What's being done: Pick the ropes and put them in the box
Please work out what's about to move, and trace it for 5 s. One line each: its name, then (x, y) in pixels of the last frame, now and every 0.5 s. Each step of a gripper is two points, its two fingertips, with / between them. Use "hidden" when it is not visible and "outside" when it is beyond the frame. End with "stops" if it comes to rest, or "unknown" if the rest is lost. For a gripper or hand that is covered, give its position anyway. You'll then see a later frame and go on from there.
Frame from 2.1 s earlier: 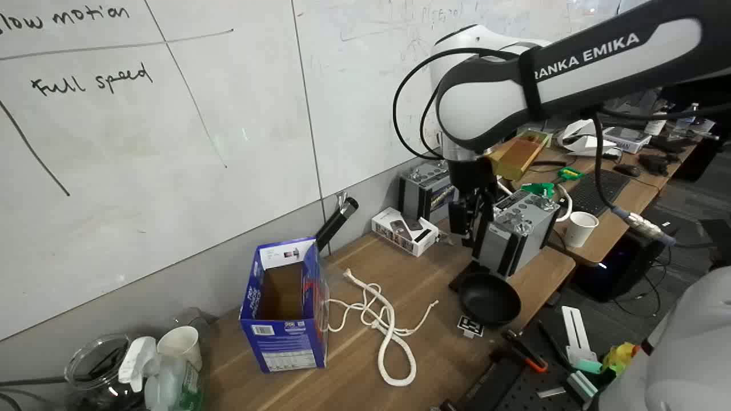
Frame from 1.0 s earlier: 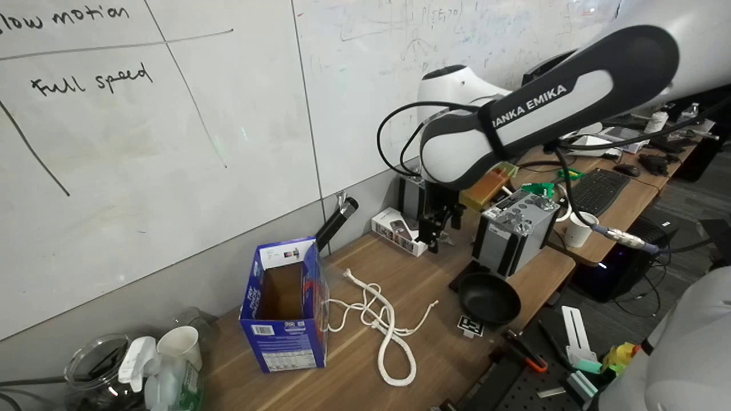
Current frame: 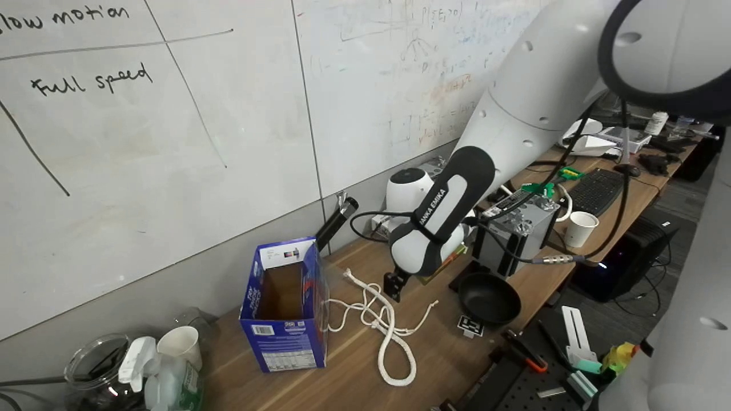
gripper: (419, 280)/(397, 299) (403, 291)/(383, 309) (395, 302)/(375, 321) (394, 308)/(375, 327) (395, 311)/(376, 330) (395, 313)/(376, 333) (394, 316)/(375, 335) (394, 318)/(374, 337) (390, 320)/(376, 334) (382, 326)/(378, 329) (386, 316)/(383, 318)

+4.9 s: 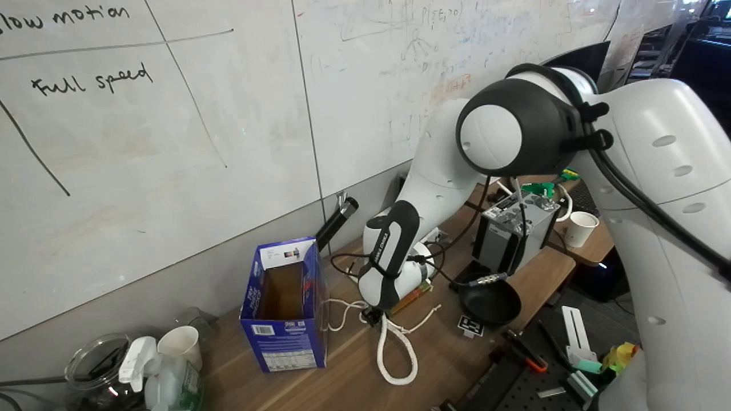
thick white rope: (386, 329) (390, 292) (376, 241) (337, 200) (305, 179) (293, 174) (293, 197) (286, 222) (282, 239) (285, 249) (288, 260)
thin white rope: (377, 312) (369, 291) (362, 249) (328, 209) (298, 191) (276, 188) (282, 213) (270, 237) (270, 251) (275, 262) (280, 273)
gripper: (385, 323)/(382, 325) (386, 280)/(383, 282) (368, 222)/(365, 224) (327, 172)/(323, 175) (294, 150)/(289, 153) (283, 144)/(278, 147) (282, 167)/(277, 170) (273, 192)/(268, 196) (270, 207)/(265, 211) (275, 223)/(271, 226) (285, 233)/(281, 236)

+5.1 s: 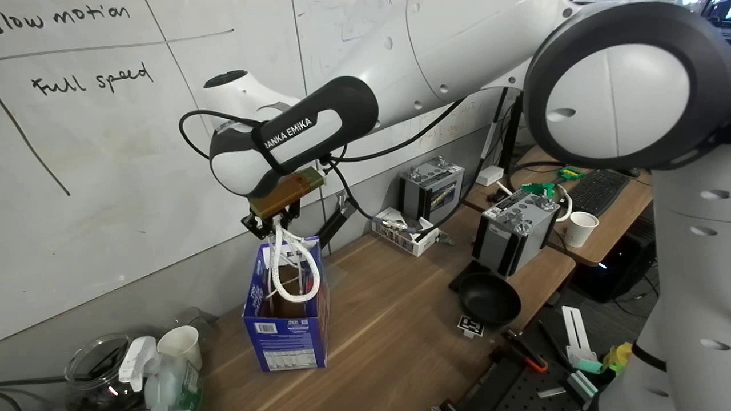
thick white rope: (289, 263) (284, 269) (283, 285) (282, 299) (281, 313) (280, 320) (280, 318) (281, 313) (280, 304) stops
thin white rope: (281, 276) (282, 284) (284, 298) (285, 311) (285, 323) (286, 330) (287, 330) stops
gripper: (285, 234)/(281, 237) (279, 239)/(274, 242) (279, 257)/(275, 259) (282, 283)/(277, 286) (279, 311)/(274, 314) (282, 326)/(277, 329) (288, 332)/(283, 335) (302, 308)/(279, 323) (314, 262)/(283, 285) (332, 236)/(302, 262) (378, 209)/(347, 239)

